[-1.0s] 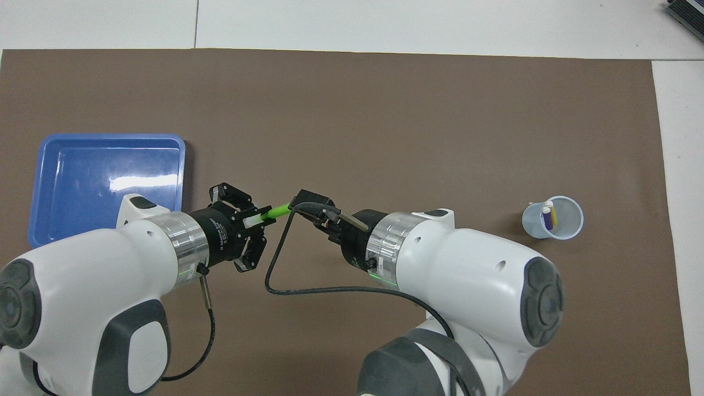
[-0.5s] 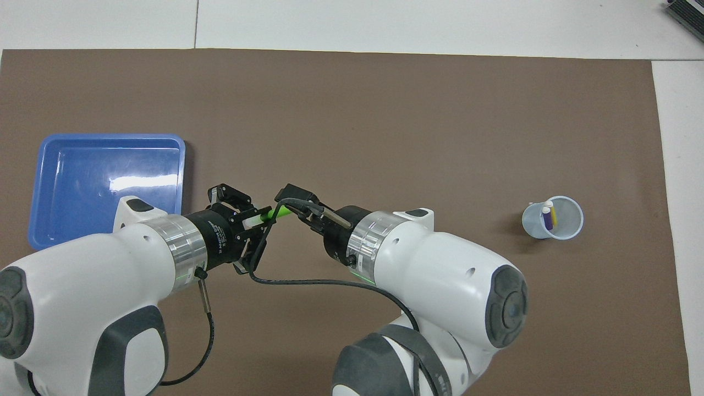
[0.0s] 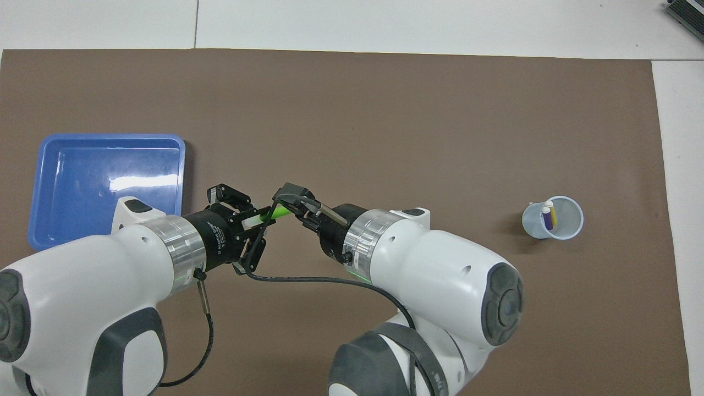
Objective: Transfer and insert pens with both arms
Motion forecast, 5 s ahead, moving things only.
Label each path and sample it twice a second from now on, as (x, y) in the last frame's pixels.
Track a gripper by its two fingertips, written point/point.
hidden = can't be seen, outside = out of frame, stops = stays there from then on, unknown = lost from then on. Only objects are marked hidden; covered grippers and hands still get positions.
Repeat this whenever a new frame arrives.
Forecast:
green pen: (271, 216) (271, 216) (271, 214) (294, 204) (371, 210) (443, 227) hidden hidden hidden hidden (556, 217)
robot's left gripper: (266, 209)/(269, 218) (265, 209)/(269, 218) (264, 206)/(269, 220) (255, 194)/(269, 236) (223, 215)/(217, 257) (154, 244)/(129, 273) (101, 263)/(63, 273) (74, 262)/(21, 265) (85, 254)/(31, 255) (107, 233)/(53, 236) (104, 200)/(50, 202)
robot's right gripper: (307, 220)/(278, 195) (294, 208)/(287, 202) (294, 207)/(288, 200) (316, 195)/(310, 190) (386, 197)/(378, 196) (449, 211)/(441, 213) (529, 205)/(522, 210) (553, 197)/(546, 204) (556, 193)/(549, 199) (567, 192)/(550, 209) (587, 188)/(553, 219)

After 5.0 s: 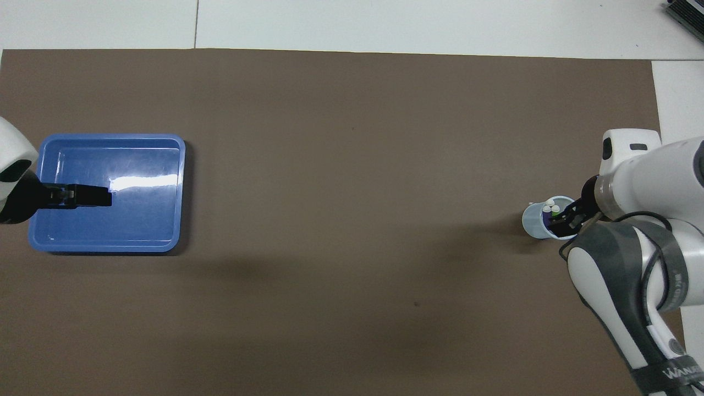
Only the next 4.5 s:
robot's left gripper: (105, 198)/(51, 200) (91, 176)/(32, 176) (92, 176)/(32, 175) (99, 175)/(39, 177) (85, 176)/(25, 177) (83, 179)/(24, 179) (83, 180)/(24, 180) stops
robot's right gripper: (589, 188)/(555, 220) (601, 198)/(560, 228) (577, 196)/(533, 225) (623, 186)/(571, 208) (613, 183)/(561, 201) (604, 183)/(551, 199) (603, 184)/(549, 198) (608, 184)/(553, 197) (630, 185)/(572, 196) (640, 184)/(582, 194)

